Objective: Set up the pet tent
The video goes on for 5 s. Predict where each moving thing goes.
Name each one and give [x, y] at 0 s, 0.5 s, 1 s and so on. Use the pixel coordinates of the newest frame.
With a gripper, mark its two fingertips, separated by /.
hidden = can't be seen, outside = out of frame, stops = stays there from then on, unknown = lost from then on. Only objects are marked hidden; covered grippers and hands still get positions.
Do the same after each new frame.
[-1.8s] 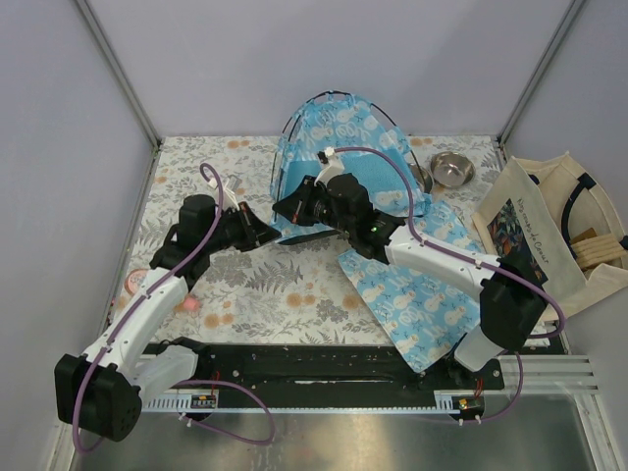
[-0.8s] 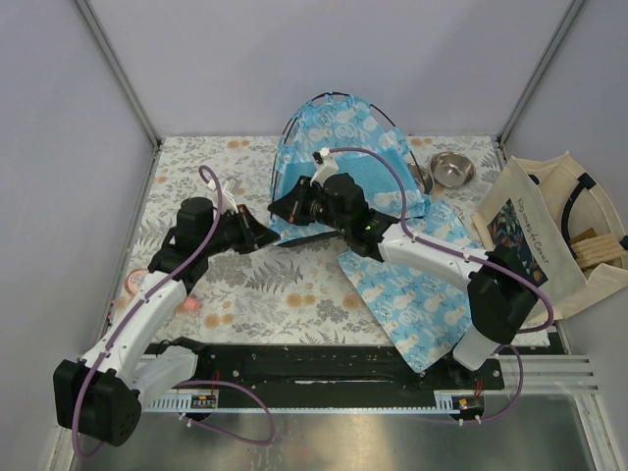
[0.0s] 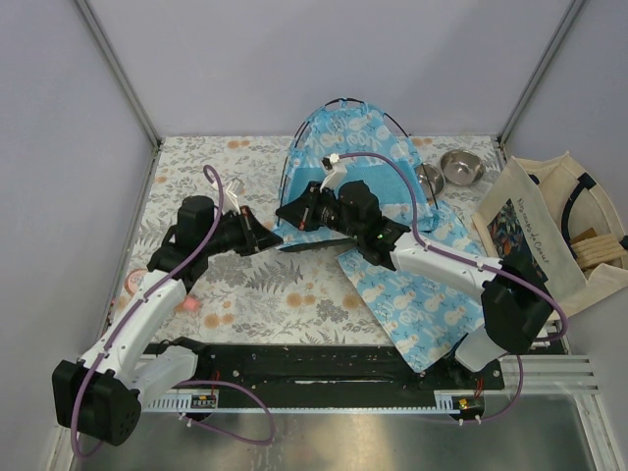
blue patterned pet tent: [355, 178] [355, 178] [356, 180] [363, 173] [362, 186] [356, 205] [357, 205] [364, 195] [315, 178] [265, 226] [251, 240]
robot's left gripper: [282, 241]/[282, 241] [284, 240]/[284, 240] [286, 241]/[286, 241] [287, 246]/[288, 245] [265, 232]/[280, 229] [236, 221]/[264, 214] [222, 228]/[251, 222] [220, 233]/[250, 227] [204, 231]/[237, 225] [186, 225]/[221, 217] [187, 236]/[222, 229]
robot's right gripper: [280, 209]/[280, 209] [278, 208]/[278, 208] [277, 211]/[277, 211] [295, 207]/[295, 207] [300, 233]/[307, 232] [347, 208]/[376, 207] [323, 179]/[349, 181] [338, 173]/[341, 173] [317, 158]/[317, 158] [267, 195]/[274, 190] [284, 213]/[300, 201]

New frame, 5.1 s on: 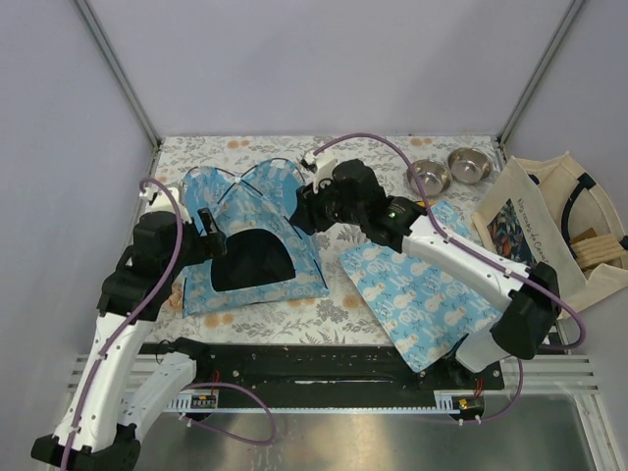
blue patterned pet tent: [251, 240] [258, 228] stops
blue snowman-print mat with brown backing: [424, 284] [424, 284] [424, 284] [424, 284] [424, 284] [425, 283] [424, 275] [393, 244] [374, 271] [372, 292] [371, 292]
robot's left gripper: [191, 241]/[223, 234] [209, 229]/[230, 224] [182, 202]/[218, 193] [235, 205]/[262, 207] [324, 268]/[348, 275] [364, 311]/[390, 315] [392, 299]/[392, 299] [360, 251]/[360, 251] [318, 282]/[318, 282] [312, 284]/[312, 284] [311, 284]/[311, 284]
robot's right gripper: [290, 221]/[301, 213] [297, 213]/[308, 207] [339, 203]/[372, 199] [388, 257]/[419, 263] [388, 258]/[414, 267] [413, 256]/[442, 271] [430, 260]/[461, 274] [423, 266]/[455, 278] [408, 263]/[440, 272] [410, 266]/[441, 277] [401, 284]/[430, 295]

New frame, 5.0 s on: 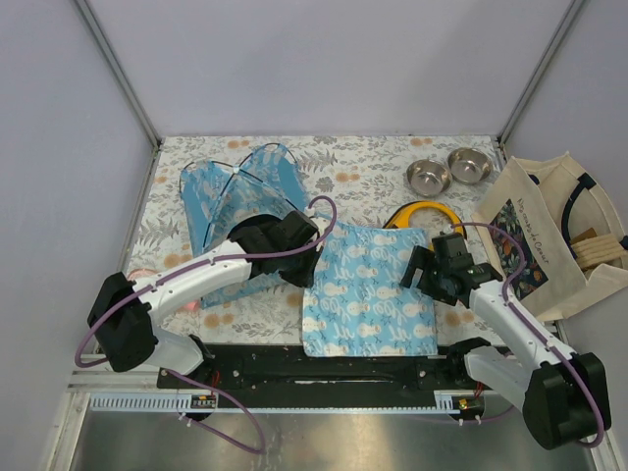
blue patterned pet tent: [254, 226] [254, 226] [252, 225] [249, 225] [249, 225] [249, 225] [232, 217] [216, 212] [208, 209] [203, 207] [199, 205]
blue snowman-print mat with brown backing: [371, 291] [369, 295] [346, 311] [314, 333] [287, 304] [292, 299] [284, 285] [286, 274] [285, 268] [280, 261] [278, 258]
robot's left gripper: [312, 284]/[312, 284] [319, 286]/[319, 286] [320, 307]/[320, 307] [281, 325]/[281, 325] [257, 300]/[257, 300] [267, 294]/[267, 294] [257, 285]/[257, 285] [255, 280]/[255, 280] [254, 280]/[254, 280] [251, 282]/[251, 282] [251, 278]/[254, 277]
robot's right gripper: [401, 284]/[430, 295] [407, 283]/[407, 283] [365, 296]/[365, 296] [315, 322]/[315, 322] [270, 298]/[270, 298] [273, 294]/[273, 294] [264, 280]/[264, 280] [261, 267]/[286, 258] [261, 240]/[272, 237] [246, 241]/[246, 241] [247, 219]/[259, 217]

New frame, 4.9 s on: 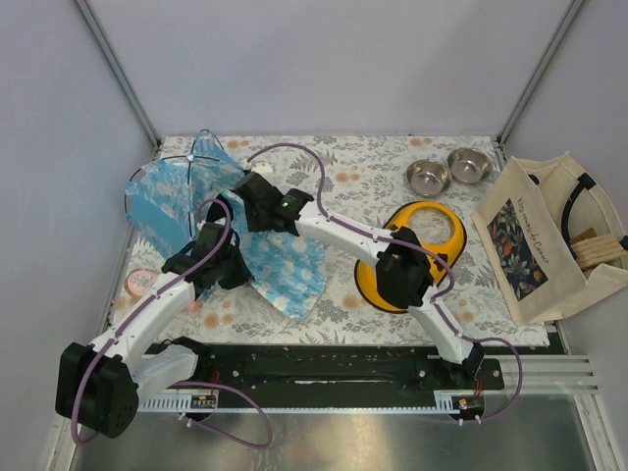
blue snowman-print mat with brown backing: [276, 256] [286, 264] [289, 264] [276, 251] [268, 244] [267, 235] [269, 233] [267, 235] [263, 236] [259, 237] [253, 235]
robot's left gripper: [252, 279]/[253, 278] [241, 278]/[261, 268] [246, 274]/[246, 274] [247, 268]/[247, 268] [248, 262]/[248, 262] [242, 244]/[242, 244] [237, 239]/[237, 239] [233, 242]/[233, 242] [230, 244]/[230, 244] stops
robot's right gripper: [251, 224]/[257, 223] [257, 233]/[282, 226] [256, 223]/[282, 216] [248, 218]/[248, 218] [244, 216]/[244, 216] [246, 220]/[248, 220] [241, 220]/[251, 217] [244, 229]/[272, 219] [241, 229]/[268, 216] [244, 217]/[265, 208] [241, 218]/[241, 218]

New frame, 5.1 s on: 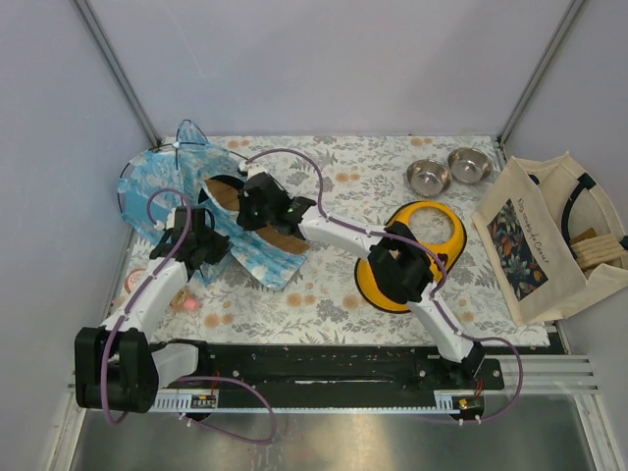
blue patterned pet tent: [192, 195] [194, 194] [198, 194] [198, 194] [200, 194] [206, 195] [224, 198] [246, 205] stops
blue snowman-print mat with brown backing: [251, 233] [256, 227] [258, 228] [261, 232] [263, 239] [268, 245] [282, 249] [304, 244] [303, 244] [295, 241] [294, 232]
robot's left gripper: [230, 245]/[230, 245] [234, 241]/[234, 241] [230, 237]/[236, 226] [227, 235]/[244, 215] [186, 221]/[210, 205] [210, 213]/[210, 213] [241, 221]/[241, 221] [246, 229]/[247, 229] [238, 233]/[253, 233] [250, 230]/[250, 230] [255, 231]/[255, 231]
robot's right gripper: [239, 223]/[239, 223] [246, 214]/[249, 213] [239, 222]/[254, 219] [245, 222]/[247, 221] [247, 235]/[249, 235] [250, 239]/[252, 238] [260, 234]/[261, 234] [266, 238]/[287, 228] [307, 246]/[335, 228] [318, 249]/[318, 249] [294, 230]/[294, 230]

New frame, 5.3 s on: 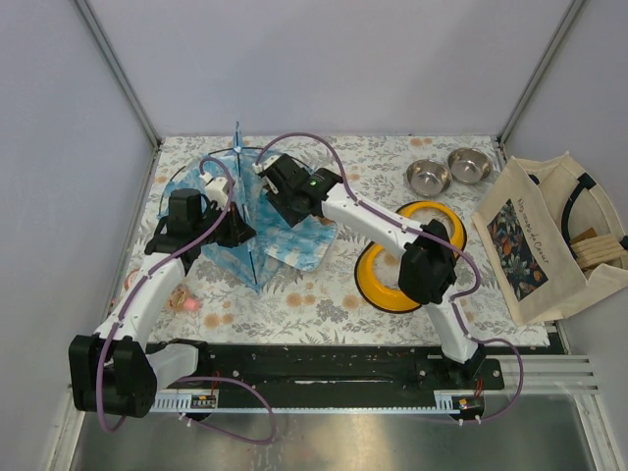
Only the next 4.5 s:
blue snowman-print mat with brown backing: [293, 226] [294, 226] [295, 226] [290, 221] [273, 208] stops
robot's left gripper: [255, 232]/[255, 232] [242, 230]/[257, 229] [242, 229]/[255, 227] [248, 229]/[249, 229] stops
robot's right gripper: [291, 220]/[302, 210] [302, 221]/[329, 201] [326, 243]/[358, 235] [297, 251]/[317, 258] [268, 238]/[268, 238] [263, 241]/[277, 254] [290, 232]/[312, 237] [291, 206]/[296, 205] [270, 196]/[278, 195] [300, 207]/[321, 209]

